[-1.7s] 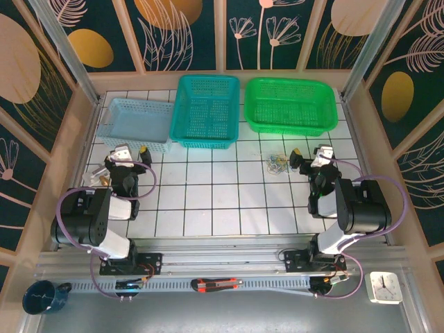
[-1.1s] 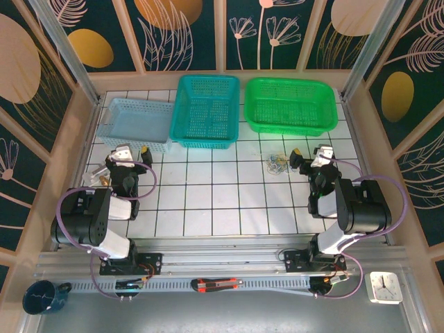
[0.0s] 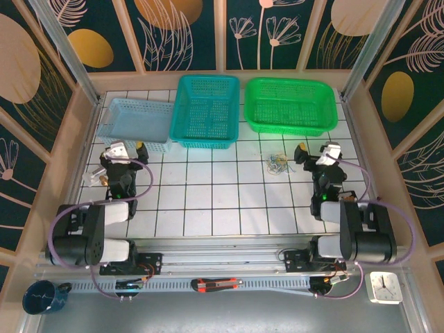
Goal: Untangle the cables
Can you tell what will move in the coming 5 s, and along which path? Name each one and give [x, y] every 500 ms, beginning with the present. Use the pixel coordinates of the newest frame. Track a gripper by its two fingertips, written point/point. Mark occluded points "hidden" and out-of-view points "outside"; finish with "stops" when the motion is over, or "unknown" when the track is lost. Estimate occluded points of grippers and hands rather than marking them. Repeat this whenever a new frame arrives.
white cable: [275, 162] [265, 166] [256, 170] [246, 173] [229, 184] [229, 184] [229, 184] [229, 183] [230, 181] [231, 179] [232, 175]
yellow cable: [277, 165] [267, 169] [257, 173] [246, 176] [231, 190] [231, 190] [231, 190] [231, 190] [232, 189] stops
yellow cable: [279, 162] [268, 166] [257, 170] [246, 174] [231, 187] stops
blue cable: [278, 166] [267, 169] [256, 172] [245, 176] [227, 187] [227, 187] [227, 187] [227, 186] [228, 185] [229, 184] [230, 182]
white cable: [275, 165] [265, 169] [255, 173] [244, 177] [226, 189] [226, 189] [226, 189] [226, 189] [227, 188] stops
robot's left gripper: [111, 149]/[137, 143] [112, 135]/[135, 126] [145, 147]/[165, 139] [154, 151]/[173, 143] [161, 150]/[179, 143] [187, 157]/[205, 154] [200, 163]/[221, 164] [199, 162]/[221, 163] [200, 162]/[221, 163] [207, 162]/[229, 165] [203, 176]/[224, 180]
robot's right gripper: [303, 144]/[328, 147] [305, 115]/[323, 124] [279, 145]/[294, 154] [234, 161]/[249, 166] [233, 151]/[248, 155] [248, 171]/[256, 174] [246, 172]/[253, 175] [245, 173]/[250, 176] [246, 175]/[247, 175] [241, 167]/[241, 167] [235, 159]/[236, 159]

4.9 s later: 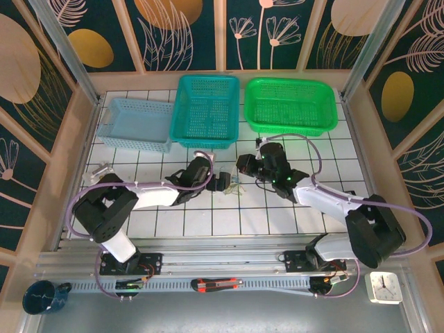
white cable: [232, 177] [231, 169] [230, 160] [230, 146] [230, 154] [226, 159] [227, 158] [225, 155] [228, 142] [262, 111] [275, 86]
yellow cable: [234, 187] [234, 183] [235, 178] [235, 171] [232, 177] [225, 175] [225, 174] [224, 174] [224, 177] [225, 183] [226, 186]
yellow cable: [233, 186] [234, 182] [234, 177] [234, 169] [230, 176] [225, 174] [225, 173] [224, 173] [223, 175] [223, 181] [224, 184]
blue cable: [230, 182] [231, 180] [233, 176] [234, 169] [231, 174] [225, 173] [225, 173] [225, 176] [225, 180] [225, 185] [225, 188]
white cable: [228, 185] [229, 182] [230, 179] [230, 172] [227, 180] [222, 182] stops
robot's left gripper: [205, 173]/[226, 176] [202, 178]/[223, 182] [202, 178]/[223, 182] [201, 178]/[223, 182] [195, 182]/[217, 187] [192, 178]/[213, 184] [209, 165]/[229, 174] [214, 161]/[232, 168] [219, 167]/[229, 172] [216, 176]/[224, 179] [214, 177]/[225, 182]
robot's right gripper: [237, 161]/[238, 161] [235, 145]/[235, 145] [233, 126]/[234, 126] [237, 104]/[237, 104] [236, 111]/[236, 111] [235, 121]/[235, 121] [234, 123]/[234, 123] [232, 122]/[232, 122] [236, 93]/[236, 93] [281, 50]/[281, 50] [328, 11]/[329, 11]

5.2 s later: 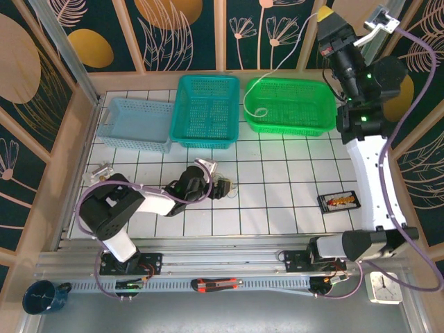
white cable: [270, 79] [280, 76] [270, 99] [273, 109] [277, 114] stops
yellow cable: [226, 187] [226, 185] [226, 185] [226, 185] [226, 185] [226, 185] [226, 185] [225, 185] [225, 184] [227, 179] [229, 161]
robot's left gripper: [212, 175]/[228, 182] [212, 163]/[232, 171] [211, 154]/[231, 161] [206, 152]/[228, 156] [203, 156]/[225, 158] [198, 157]/[219, 157] [196, 164]/[217, 164] [193, 164]/[214, 162] [193, 165]/[213, 163] [196, 170]/[217, 170] [201, 179]/[221, 180]
robot's right gripper: [323, 9]/[323, 9] [311, 15]/[311, 15] [297, 54]/[297, 54] [286, 86]/[297, 93] [260, 122]/[272, 127] [240, 177]/[250, 181] [232, 174]/[238, 174] [227, 178]/[233, 177] [227, 176]/[227, 176] [228, 169]/[228, 169] [229, 162]/[229, 162]

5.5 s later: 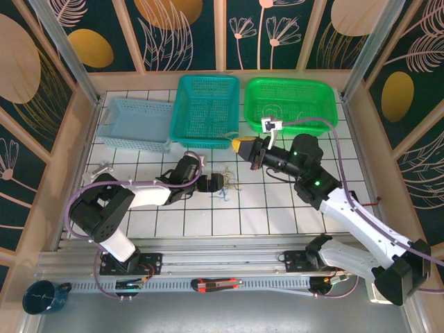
yellow cable: [231, 139] [239, 140] [245, 139] [241, 137] [233, 135] [222, 130] [212, 125] stops
robot's left gripper: [201, 179]/[221, 180] [200, 175]/[220, 176] [194, 168]/[215, 169] [187, 146]/[210, 147] [186, 137]/[210, 142] [176, 148]/[200, 148] [176, 151]/[198, 149] [180, 154]/[202, 152] [184, 159]/[206, 158] [187, 161]/[208, 160] [188, 162]/[209, 161]
robot's right gripper: [234, 142]/[234, 142] [239, 136]/[239, 136] [247, 128]/[247, 128] [243, 129]/[243, 129] [238, 128]/[238, 128] [223, 105]/[223, 105] [207, 101]/[216, 101] [226, 121]/[235, 121] [240, 171]/[248, 172] [238, 181]/[246, 182] [236, 183]/[241, 184]

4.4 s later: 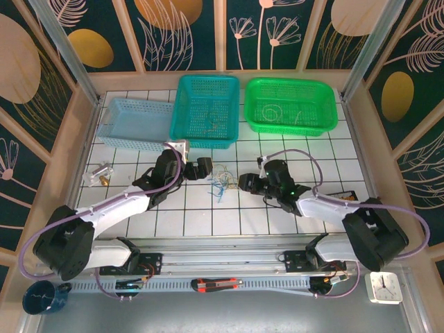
yellow cable: [229, 182] [229, 182] [229, 182] [229, 182] [229, 182] [229, 182] [229, 182] [229, 175] [229, 169] [228, 168] [225, 155]
robot's left gripper: [187, 161]/[208, 160] [188, 162]/[209, 161] [189, 162]/[210, 161] [190, 163]/[211, 164] [191, 162]/[211, 164] [191, 162]/[212, 164] [192, 163]/[212, 164] [191, 163]/[212, 165] [198, 163]/[217, 167] [217, 166]/[234, 176] [227, 168]/[232, 171]
robot's right gripper: [239, 180]/[247, 181] [236, 183]/[241, 184] [237, 182]/[237, 182] [234, 176]/[242, 177] [235, 178]/[241, 179] [234, 177]/[239, 179] [235, 179]/[237, 180] [234, 168]/[234, 168] [235, 156]/[235, 157] [232, 158]/[232, 158] [230, 144]/[230, 144]

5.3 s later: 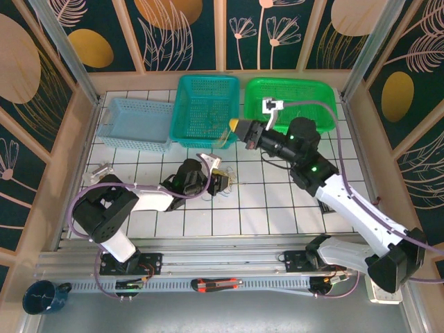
yellow cable: [222, 139] [237, 89] [226, 92] [215, 105] [210, 119] stops
robot's left gripper: [224, 175]/[229, 178] [219, 176]/[230, 181] [200, 154]/[218, 157] [172, 151]/[189, 144] [174, 154]/[191, 146] [178, 157]/[196, 151] [187, 159]/[206, 155] [189, 163]/[207, 157] [185, 165]/[203, 158] stops
robot's right gripper: [231, 122]/[231, 122] [251, 83]/[251, 83] [234, 82]/[234, 82] [214, 84]/[215, 84] [209, 85]/[215, 87] [228, 107]/[235, 109] [229, 159]/[237, 159] [222, 172]/[229, 170] [218, 173]/[224, 171] [221, 174]/[221, 174] [221, 167]/[221, 167]

